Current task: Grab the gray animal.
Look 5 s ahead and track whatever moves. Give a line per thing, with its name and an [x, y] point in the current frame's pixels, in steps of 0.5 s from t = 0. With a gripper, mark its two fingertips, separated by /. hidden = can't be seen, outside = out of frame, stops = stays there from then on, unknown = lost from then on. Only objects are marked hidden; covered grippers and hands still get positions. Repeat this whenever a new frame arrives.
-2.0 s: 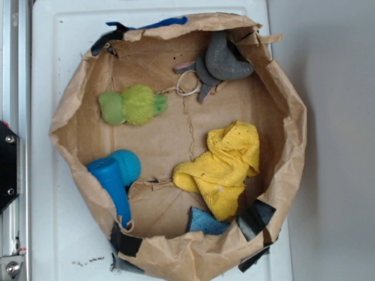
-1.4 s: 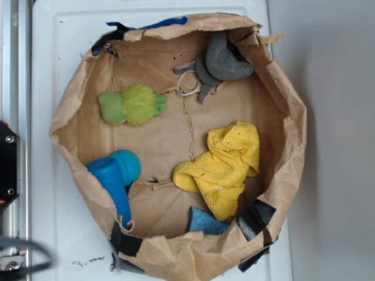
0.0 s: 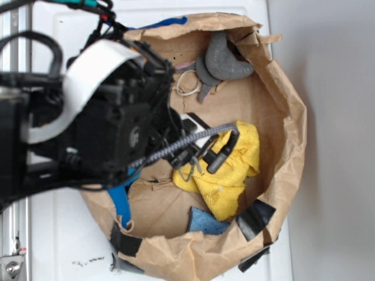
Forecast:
robot's right gripper: [146, 93]/[200, 140] [161, 87]/[213, 127] [163, 78]/[212, 116] [183, 75]/[232, 110] [193, 79]/[239, 113] [188, 106]/[227, 143] [182, 97]/[222, 131] [176, 90]/[215, 124] [190, 76]/[232, 108] [198, 65]/[241, 94] [199, 60]/[242, 90]

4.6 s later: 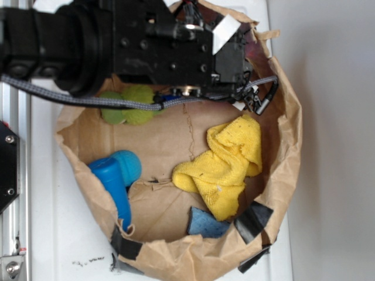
robot's right gripper: [198, 64]/[241, 94] [199, 59]/[242, 89] [201, 58]/[244, 87] [178, 55]/[222, 85] [167, 57]/[210, 87] [164, 64]/[205, 96] [158, 58]/[201, 91] [157, 51]/[201, 84] [158, 51]/[202, 83] [171, 69]/[215, 104] [175, 91]/[216, 126]

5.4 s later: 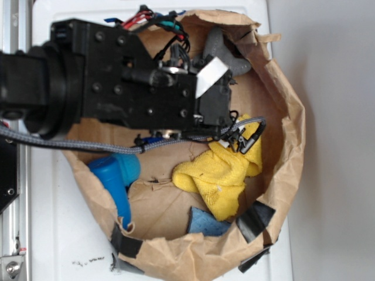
gray plush rabbit: [216, 61] [216, 61] [216, 60] [216, 61] [219, 61] [223, 61] stops
robot's right gripper: [186, 93]/[227, 128] [192, 85]/[231, 119] [185, 67]/[226, 101] [192, 60]/[233, 92] [208, 65]/[247, 96] [217, 66]/[249, 90] [219, 71]/[244, 89] [220, 78]/[235, 91] [203, 92]/[215, 102] [205, 82]/[223, 99] [196, 67]/[233, 99]

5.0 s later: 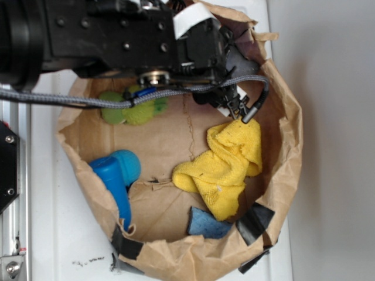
robot's right gripper: [196, 67]/[233, 99] [199, 68]/[238, 103] [205, 73]/[242, 107] [209, 75]/[245, 108] [199, 71]/[235, 105] [195, 56]/[231, 90] [201, 53]/[237, 85] [217, 55]/[253, 87] [222, 58]/[254, 86] [226, 61]/[252, 83] [209, 71]/[235, 94]

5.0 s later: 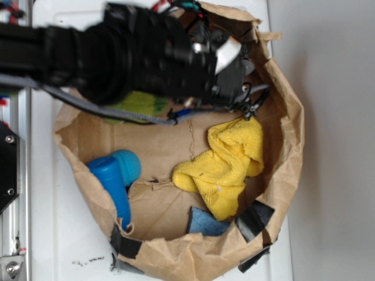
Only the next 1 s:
gray plush rabbit: [223, 63] [210, 82] [198, 101]
robot's right gripper: [209, 71]/[235, 94] [180, 83]/[209, 110] [179, 110]/[209, 141]

